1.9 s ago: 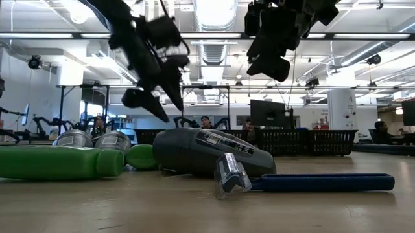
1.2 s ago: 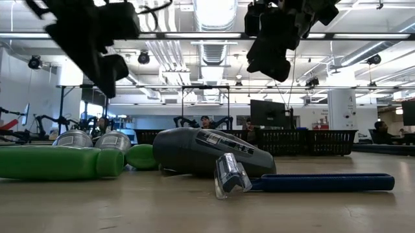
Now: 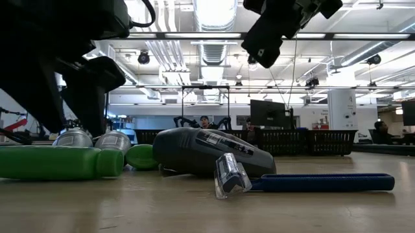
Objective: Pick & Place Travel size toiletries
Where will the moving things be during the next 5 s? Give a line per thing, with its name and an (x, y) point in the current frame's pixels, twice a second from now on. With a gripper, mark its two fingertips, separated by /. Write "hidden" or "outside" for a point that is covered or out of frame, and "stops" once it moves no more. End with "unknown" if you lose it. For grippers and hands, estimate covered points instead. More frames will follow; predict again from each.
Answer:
green shampoo bottle: (49, 162) (47, 162) (46, 161) (49, 160) (43, 152) (96, 89) hidden hidden hidden hidden hidden
robot's left gripper: (98, 133)/(60, 128) (98, 136)/(61, 134) (85, 168)/(50, 174) (83, 175)/(45, 183) (79, 170)/(51, 175) (117, 81)/(117, 67) (154, 88)/(163, 81) (161, 120)/(170, 115) (162, 133)/(177, 126) (160, 103)/(170, 94) (97, 100)/(77, 87)
robot's right gripper: (245, 40)/(243, 45) outside/(244, 4) (256, 5)/(249, 20) (255, 1)/(247, 19) (258, 7)/(250, 24) (260, 5)/(254, 18) (259, 7)/(255, 15) (258, 10)/(256, 13) (259, 12)/(257, 15) (260, 11)/(256, 19) (261, 9)/(255, 21)

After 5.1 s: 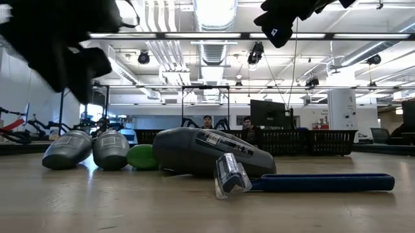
blue razor with clear cap: (303, 180) (303, 180) (303, 180) (303, 180) (303, 180) (303, 180) (303, 180) (303, 180) (330, 127) (357, 73) hidden
robot's left gripper: (86, 102)/(62, 89) (100, 101)/(77, 88) (106, 101)/(87, 88) (104, 102)/(87, 88) (85, 112)/(65, 103) (93, 111)/(68, 109) (97, 110)/(70, 110) (96, 110)/(69, 111) (96, 110)/(69, 111) (99, 109)/(75, 109) (107, 106)/(87, 107)
robot's right gripper: (262, 9)/(255, 22) (263, 7)/(255, 24) outside/(261, 21) (306, 26)/(298, 50) (337, 64)/(326, 85) (350, 80)/(318, 106) (314, 154)/(289, 158) (304, 200)/(285, 191) (321, 213)/(318, 211) (345, 74)/(345, 75) (331, 88)/(332, 88)

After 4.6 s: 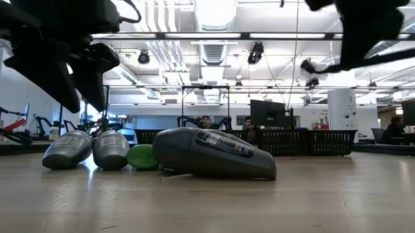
gray toiletry bottle: (112, 150) (112, 150) (112, 150) (112, 150) (112, 150) (111, 150) (111, 149) (113, 149) (111, 150) (109, 151) (128, 125)
gray toiletry bottle: (67, 150) (67, 150) (67, 150) (67, 150) (67, 150) (65, 150) (60, 151) (60, 151) (57, 151) stops
green toiletry bottle: (147, 157) (147, 157) (147, 157) (147, 157) (147, 157) (150, 157) (157, 157) (161, 157) stops
robot's left gripper: (103, 108)/(80, 108) (107, 106)/(86, 107) (105, 107)/(84, 107) (102, 107)/(77, 107) (122, 112)/(93, 117) (125, 142)/(91, 150) (121, 148)/(83, 153) (122, 152)/(83, 158) (126, 150)/(75, 158) (122, 162)/(75, 168) (117, 141)/(84, 143)
robot's right gripper: (342, 70)/(342, 70) (325, 93)/(327, 94) (321, 127)/(323, 128) (309, 126)/(323, 129) (293, 102)/(312, 111) (290, 97)/(312, 109) (290, 97)/(312, 109) (289, 97)/(313, 109) (290, 97)/(313, 109) (292, 99)/(315, 110) (291, 95)/(310, 110)

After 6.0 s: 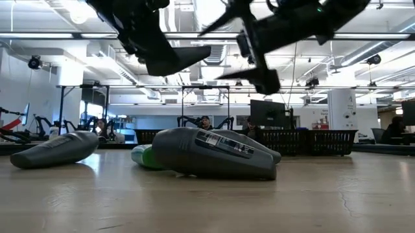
gray toiletry bottle: (176, 60) (191, 78) (205, 96) (220, 115) hidden hidden hidden hidden hidden hidden hidden
gray toiletry bottle: (57, 150) (57, 150) (57, 150) (57, 150) (57, 150) (57, 150) (70, 138) (83, 127) (96, 115) (186, 90) (214, 102)
robot's left gripper: (176, 66)/(179, 61) (166, 82)/(173, 76) (199, 107)/(212, 93) (213, 123)/(230, 110) (203, 113)/(226, 98) (87, 102)/(112, 96) (66, 135)/(100, 133) (62, 162)/(89, 166) (107, 127)/(126, 121) (189, 100)/(202, 87) (218, 114)/(231, 102)
robot's right gripper: (198, 37)/(212, 77) (208, 52)/(228, 84) (252, 40)/(273, 66) (259, 42)/(281, 67) (260, 42)/(283, 67) (261, 42)/(283, 67) (261, 42)/(283, 67) (264, 46)/(285, 68) (268, 39)/(287, 62) (270, 30)/(290, 56) (270, 31)/(289, 55)

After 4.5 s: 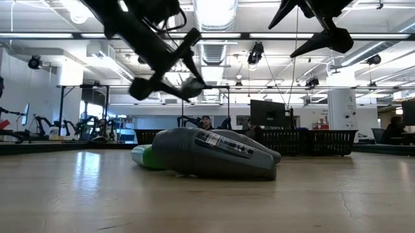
gray toiletry bottle: (192, 88) (214, 102) (218, 109) (222, 116) (223, 124) (222, 129) hidden hidden hidden hidden hidden
robot's left gripper: (191, 100)/(205, 86) (220, 115)/(233, 103) (220, 128)/(234, 117) (220, 127)/(233, 117) (221, 127)/(234, 116) (216, 140)/(230, 130) (214, 132)/(239, 113) (225, 107)/(251, 83) (234, 97)/(255, 74) (223, 101)/(242, 78) (221, 95)/(239, 73)
robot's right gripper: (270, 30)/(290, 56) (270, 31)/(289, 55) (269, 30)/(290, 57) (270, 30)/(290, 56) (270, 31)/(289, 55) (271, 30)/(289, 56) (272, 28)/(289, 54) (273, 29)/(288, 52) (274, 27)/(289, 53) (276, 26)/(289, 53) (280, 31)/(293, 56)

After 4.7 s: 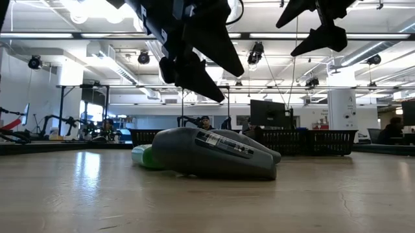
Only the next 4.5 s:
gray toiletry bottle: (235, 149) (235, 149) (235, 149) (235, 149) (237, 149) (239, 150) (238, 141) (224, 102) (214, 103) (209, 120)
gray bottle with black label: (212, 154) (212, 154) (212, 154) (212, 154) (204, 156) (197, 157) stops
robot's left gripper: (222, 99)/(241, 75) (220, 94)/(239, 72) (220, 115)/(242, 101) (232, 139)/(257, 134) (229, 154)/(257, 161) (230, 155)/(251, 161) (233, 152)/(249, 156) (213, 104)/(234, 98) (208, 109)/(226, 104) (199, 127)/(217, 123)
robot's right gripper: (278, 28)/(291, 55) (281, 32)/(293, 56) (286, 38)/(297, 60) (288, 41)/(298, 61) (294, 46)/(303, 65) (299, 51)/(308, 68) (302, 54)/(310, 69) (303, 34)/(312, 52) stops

